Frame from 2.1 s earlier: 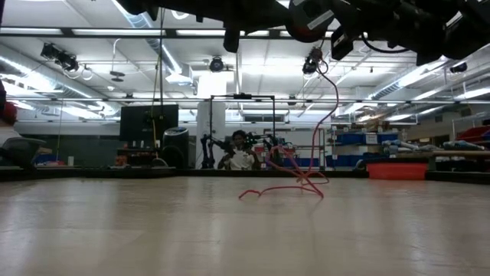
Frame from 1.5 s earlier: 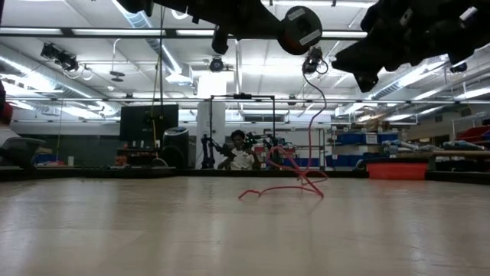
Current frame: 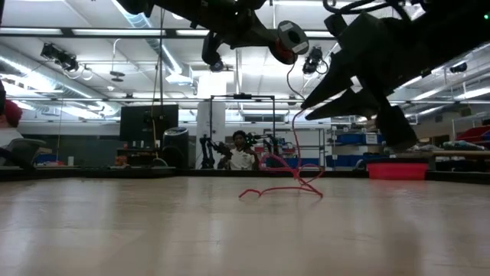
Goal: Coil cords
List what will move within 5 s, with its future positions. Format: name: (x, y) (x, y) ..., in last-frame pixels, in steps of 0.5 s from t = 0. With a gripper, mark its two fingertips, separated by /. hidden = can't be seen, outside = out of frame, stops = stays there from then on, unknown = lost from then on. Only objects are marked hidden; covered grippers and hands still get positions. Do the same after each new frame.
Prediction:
black wire spool: (289, 42) (289, 42) (289, 43) (289, 44) (299, 37) (305, 25) (304, 30) (303, 33) (301, 26) (300, 21) (296, 27)
red cord: (291, 159) (292, 159) (291, 158) (282, 150) (218, 100) (241, 96) (279, 87) (315, 86) (336, 112) (320, 143) (319, 157)
robot's left gripper: (274, 41)/(274, 41) (275, 41)/(275, 41) (274, 43)/(274, 43) (274, 42)/(274, 42) (283, 36)/(283, 36) (289, 26)/(289, 26) (289, 29)/(289, 29) (288, 32)/(288, 32) (285, 24)/(285, 24) (286, 14)/(286, 14) (284, 20)/(284, 20)
robot's right gripper: (306, 117)/(302, 108) (303, 115)/(300, 107) (304, 111)/(303, 108) (272, 80)/(272, 79) (252, 10)/(252, 10) outside outside outside (337, 25)/(336, 25) (315, 58)/(313, 59) (318, 80)/(315, 81)

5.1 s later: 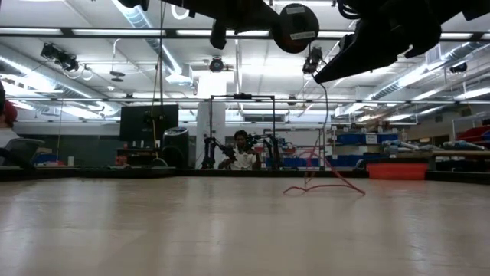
black wire spool: (296, 28) (294, 32) (294, 32) (294, 33) (294, 34) (293, 35) (292, 36) (289, 35) (288, 44) (296, 50) (300, 55)
red cord: (320, 159) (322, 159) (322, 159) (322, 159) (322, 159) (322, 159) (322, 158) (314, 148) (304, 136) (292, 125) (289, 119)
robot's left gripper: (282, 22)/(282, 22) (281, 26)/(281, 26) (281, 26)/(281, 26) (281, 27)/(281, 27) (280, 29)/(280, 29) (280, 30)/(280, 30) (279, 31)/(279, 31) (278, 30)/(278, 30) (275, 41)/(275, 41) (282, 46)/(282, 46) (288, 46)/(288, 46)
robot's right gripper: (320, 79)/(316, 80) (329, 95)/(325, 95) (331, 107)/(327, 107) (332, 106)/(328, 107) (330, 108)/(326, 108) (340, 123)/(338, 121) (328, 110)/(327, 109) (312, 96)/(312, 96) (288, 64)/(288, 64) (265, 45)/(265, 45) (279, 26)/(279, 26)

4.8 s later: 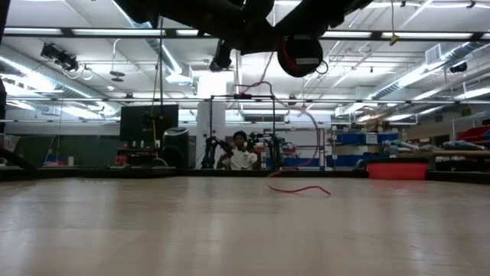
black wire spool: (300, 54) (299, 57) (296, 51) (294, 44) (296, 35) (297, 33) (296, 32) (286, 40) (270, 41) (260, 42) (264, 41)
red cord: (285, 119) (294, 119) (319, 121) (336, 123) (328, 125) (328, 124) (324, 124) (309, 124) (301, 135) (299, 135) (287, 140)
robot's left gripper: (287, 47)/(287, 47) (287, 51)/(287, 51) (284, 49)/(284, 49) (284, 34)/(284, 34) (285, 28)/(285, 28) (285, 25)/(285, 25) (286, 23)/(286, 23) (275, 32)/(275, 32) (256, 36)/(256, 36) (249, 36)/(249, 36) (251, 40)/(251, 40)
robot's right gripper: (274, 32)/(274, 32) (288, 19)/(288, 19) (316, 16)/(316, 16) (317, 37)/(315, 38) (339, 89)/(338, 89) (328, 80)/(327, 79) (318, 100)/(318, 99) (296, 98)/(296, 98) (267, 77)/(267, 77) (272, 58)/(271, 58) (302, 18)/(297, 23)

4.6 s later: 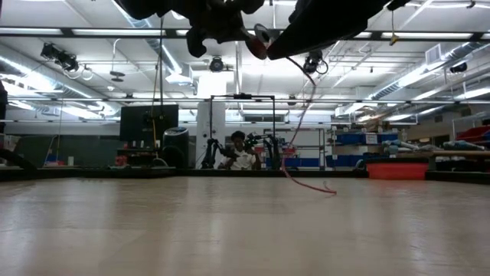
black wire spool: (259, 42) (266, 41) (273, 39) (280, 38) (284, 33) stops
red cord: (299, 134) (284, 142) (269, 149) (254, 157) (257, 156) (258, 156) (260, 156) (262, 156) (265, 155) stops
robot's left gripper: (248, 36)/(248, 36) (253, 39)/(253, 39) (264, 35)/(264, 35) (267, 33)/(267, 33) (271, 26)/(271, 26) stops
robot's right gripper: (275, 54)/(273, 56) (326, 19)/(319, 25) (391, 112)/(375, 110) (335, 103)/(326, 90) (316, 116)/(306, 104) (324, 126)/(314, 115) (325, 128)/(322, 125) (324, 129)/(324, 129) (339, 106)/(337, 104) (347, 114)/(344, 109) (335, 108)/(335, 104)

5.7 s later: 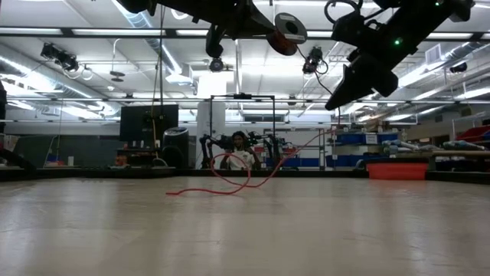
black wire spool: (286, 34) (285, 33) (283, 38) (284, 44) (284, 52) (284, 51) (285, 48) (287, 43) (288, 37) stops
red cord: (267, 155) (257, 153) (243, 152) (250, 145) (260, 147) (286, 156) stops
robot's left gripper: (274, 29)/(274, 29) (272, 28)/(272, 28) (270, 32)/(270, 32) (271, 38)/(271, 38) (273, 46)/(273, 46) (275, 41)/(276, 41) (276, 39)/(276, 39) (276, 35)/(276, 35) (277, 31)/(277, 30) (278, 36)/(278, 35) (282, 27)/(282, 27)
robot's right gripper: (327, 107)/(327, 107) (303, 79)/(303, 79) (267, 47)/(267, 47) (274, 23)/(274, 23) (288, 24)/(288, 24) (314, 43)/(314, 43) (327, 97)/(327, 96) (334, 102)/(332, 100) (319, 43)/(319, 41) (314, 5)/(313, 6) (303, 14)/(302, 17)

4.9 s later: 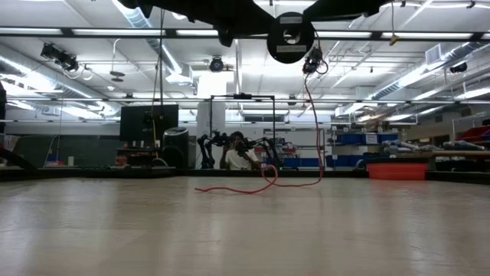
black wire spool: (290, 38) (284, 31) (281, 32) (293, 31) (301, 15) (302, 2) (300, 3) stops
red cord: (288, 153) (283, 155) (281, 155) (285, 154) (287, 145) (283, 138) (276, 139) (269, 139) (264, 142) (261, 134) (257, 131)
robot's left gripper: (281, 28)/(281, 28) (284, 16)/(285, 15) (285, 11)/(285, 11) (266, 27)/(272, 23) (266, 38)/(271, 32) (291, 51)/(297, 42) (295, 59)/(296, 58) (278, 50)/(278, 50) (275, 46)/(275, 46) (266, 29)/(266, 29) (264, 28)/(264, 28)
robot's right gripper: (306, 15)/(305, 17) (297, 19)/(296, 21) (293, 28)/(293, 28) (303, 28)/(303, 28) (315, 8)/(315, 8) outside outside (309, 1)/(309, 1) stops

